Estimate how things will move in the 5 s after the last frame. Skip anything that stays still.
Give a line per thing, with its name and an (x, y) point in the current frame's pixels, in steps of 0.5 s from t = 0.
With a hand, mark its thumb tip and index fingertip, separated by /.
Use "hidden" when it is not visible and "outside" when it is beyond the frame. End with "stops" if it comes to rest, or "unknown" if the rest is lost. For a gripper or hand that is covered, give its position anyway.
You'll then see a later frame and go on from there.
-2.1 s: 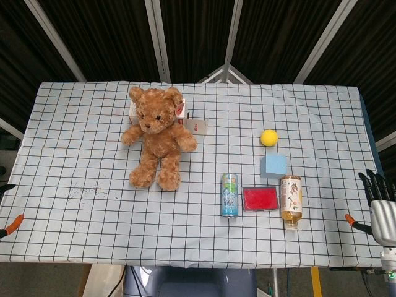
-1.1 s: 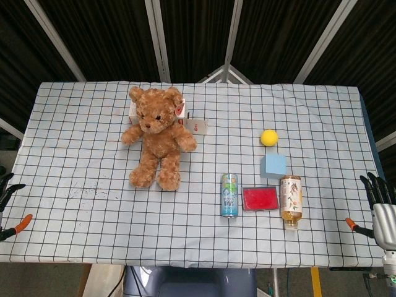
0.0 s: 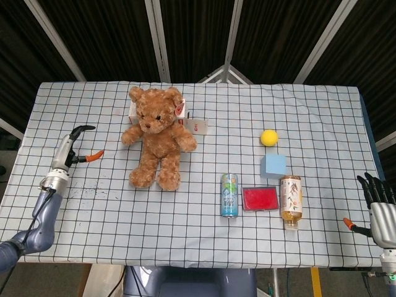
left hand: (103, 151)/(95, 127) (119, 153)/(112, 131) (129, 155)/(121, 132) (137, 155)/(127, 131) (136, 150)/(127, 127) (136, 150)/(128, 129) (130, 145)/(126, 130) (128, 142)/(125, 130) (130, 143)/(126, 128) (131, 147)/(123, 126) (132, 149)/(126, 129)

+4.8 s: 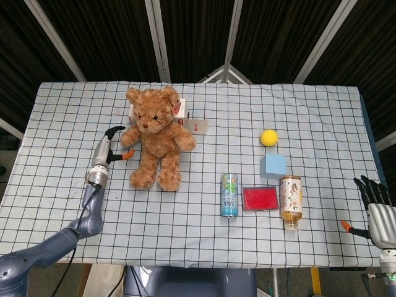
left hand: (134, 150)/(126, 127) (131, 147)/(126, 131) (128, 145)/(123, 131) (129, 143)/(124, 130) (129, 142)/(124, 130) (127, 141)/(123, 130) (126, 138)/(122, 126) (124, 143)/(120, 131) (129, 140)/(125, 127) (128, 142)/(122, 127) (135, 147)/(120, 119)

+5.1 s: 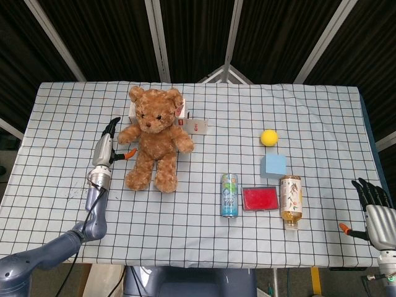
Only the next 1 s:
left hand: (136, 148)/(120, 118) (99, 166)/(93, 147) (35, 191)/(25, 170)

